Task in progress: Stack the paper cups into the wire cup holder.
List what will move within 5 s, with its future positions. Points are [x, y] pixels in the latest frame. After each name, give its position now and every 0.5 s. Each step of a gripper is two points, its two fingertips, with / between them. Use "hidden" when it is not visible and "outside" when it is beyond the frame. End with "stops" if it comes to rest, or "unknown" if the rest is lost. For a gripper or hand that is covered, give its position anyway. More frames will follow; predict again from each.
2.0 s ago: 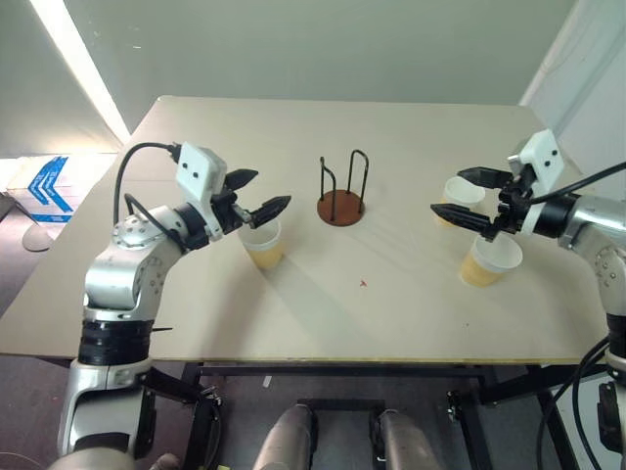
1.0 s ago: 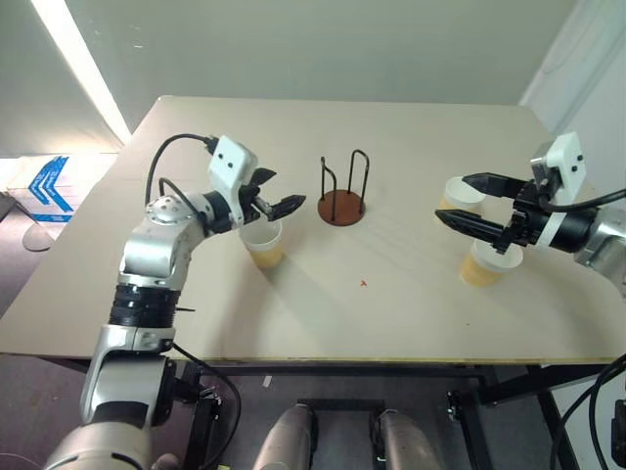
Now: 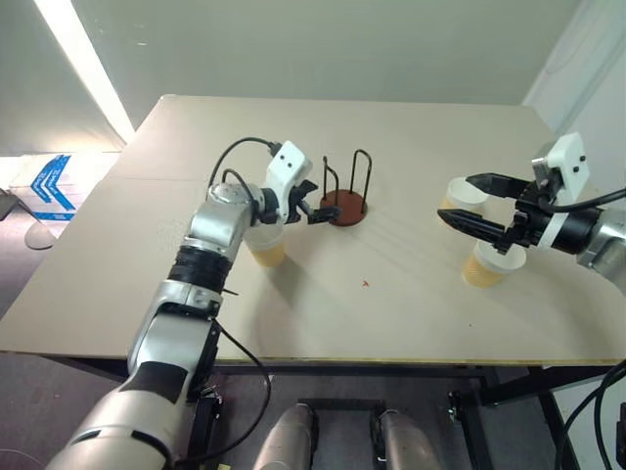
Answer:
wire cup holder with brown base: [343, 192] [343, 192] [348, 194] [362, 197] [381, 249] [380, 273] stops
yellow and white paper cup: [493, 260] [493, 260] [493, 260] [493, 260] [493, 260] [493, 260] [493, 260] [493, 260] [494, 257] [496, 248] [499, 211]
left gripper: [318, 187]/[341, 211] [335, 188]/[357, 210] [352, 188]/[361, 196] [367, 191]/[371, 195] [385, 242]/[389, 247] [376, 266]/[379, 286] [355, 261]/[356, 303] [342, 235]/[343, 278] [340, 211]/[341, 257] [329, 216]/[330, 262] [315, 214]/[318, 259]
right gripper: [466, 178]/[437, 211] [466, 182]/[436, 215] [467, 186]/[438, 218] [494, 181]/[462, 217] [509, 197]/[484, 243] [497, 208]/[477, 258] [497, 210]/[476, 257] [504, 223]/[484, 269] [503, 244]/[488, 283] [506, 244]/[491, 268] [510, 218]/[494, 233]

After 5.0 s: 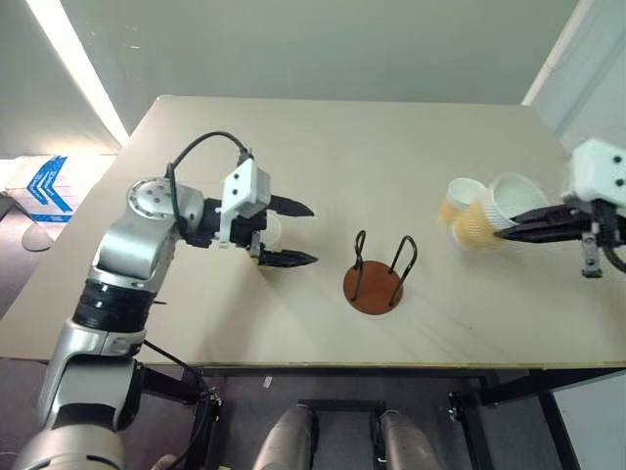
yellow and white paper cup: [499, 211] [443, 232] [387, 252] [372, 266] stops
yellow and white paper cup: [261, 243] [261, 243] [261, 243] [261, 243] [261, 243] [261, 243] [261, 243] [269, 238] [310, 214] [350, 191] [370, 213]
left gripper: [315, 214]/[318, 259] [316, 213]/[321, 258] [318, 211]/[323, 256] [303, 205]/[309, 254] [276, 197]/[284, 249] [247, 226]/[255, 271] [258, 233]/[264, 267] [273, 246]/[278, 254] [308, 220]/[315, 234] [343, 193]/[353, 214] [371, 210]/[369, 235]
right gripper: [510, 218]/[494, 233] [458, 229]/[454, 246] [406, 239]/[413, 259] [408, 211]/[412, 247] [434, 175]/[424, 216] [428, 177]/[420, 218] [431, 167]/[421, 209] [440, 157]/[427, 200] [445, 190]/[437, 238] [450, 224]/[447, 277] [453, 234]/[448, 288]

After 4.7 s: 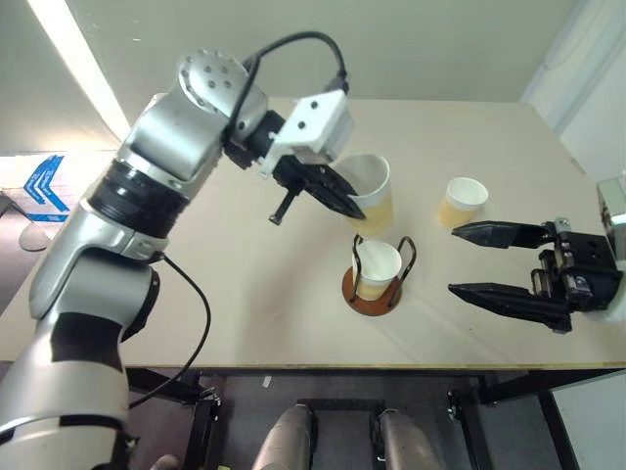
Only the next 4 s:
yellow and white paper cup: [365, 194] [374, 226] [383, 258] [382, 264] [380, 262] [378, 260] [378, 260] [374, 260] [373, 259]
yellow and white paper cup: [462, 203] [462, 203] [462, 203] [462, 203] [462, 203] [460, 203] [457, 196] [433, 185] [395, 209]
left gripper: [358, 195]/[366, 217] [380, 219]/[372, 246] [402, 244]/[377, 275] [388, 190]/[373, 237] [342, 154]/[356, 199] [333, 152]/[350, 197] [333, 157]/[345, 203] [317, 189]/[318, 237] [317, 198]/[311, 247]
right gripper: [451, 232]/[448, 287] [454, 235]/[448, 288] [456, 237]/[448, 290] [474, 196]/[453, 238] [474, 188]/[458, 225] [464, 195]/[455, 229] [458, 199]/[451, 212] [441, 196]/[430, 212] [406, 222]/[399, 238]

